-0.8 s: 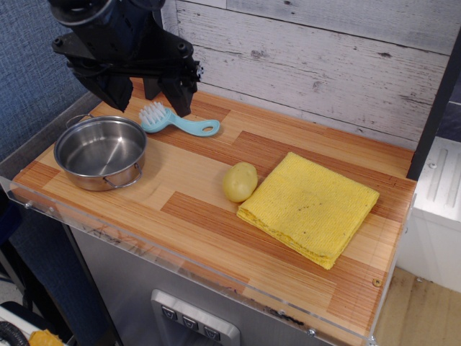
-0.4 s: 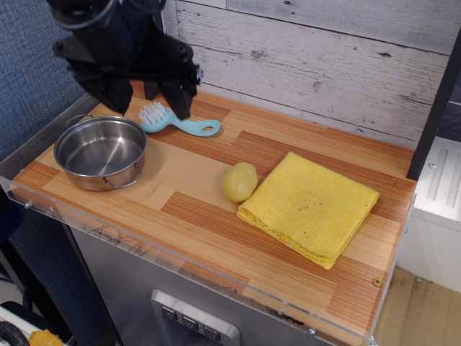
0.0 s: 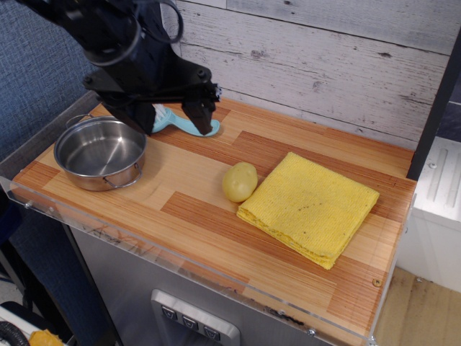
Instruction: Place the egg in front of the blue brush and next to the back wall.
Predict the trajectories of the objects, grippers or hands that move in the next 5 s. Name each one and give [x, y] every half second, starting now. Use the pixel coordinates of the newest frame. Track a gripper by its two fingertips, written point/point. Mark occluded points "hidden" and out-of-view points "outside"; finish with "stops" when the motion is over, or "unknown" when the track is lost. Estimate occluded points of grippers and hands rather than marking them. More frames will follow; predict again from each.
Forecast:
yellow egg-shaped potato: [240, 182] [240, 182] [240, 182] [241, 183] [241, 185] [234, 162] [222, 130] [193, 78] [171, 35] [181, 31] [192, 48]
folded yellow cloth: [308, 208] [308, 208] [308, 208] [309, 209] [309, 209] [291, 205] [279, 205] stops
black robot gripper: [147, 135]/[205, 134] [175, 154]/[231, 155] [203, 173]/[256, 177] [219, 185]/[264, 190] [224, 190]/[263, 195] [215, 169]/[257, 173] [202, 138]/[248, 139] [173, 90]/[220, 86] [150, 50]/[197, 43] [162, 46]/[205, 38] [175, 60]/[212, 54]

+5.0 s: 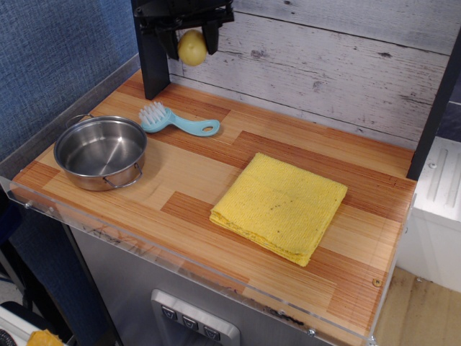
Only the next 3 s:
yellow egg-shaped potato: [192, 48] [183, 76] [178, 95] [178, 97] [177, 99] [180, 101] [183, 101]
black robot gripper: [175, 60]/[212, 54] [166, 86]/[202, 83] [159, 103]/[196, 102] [155, 105]/[196, 106] [151, 108]/[196, 111] [150, 95]/[196, 96] [148, 64]/[197, 60]

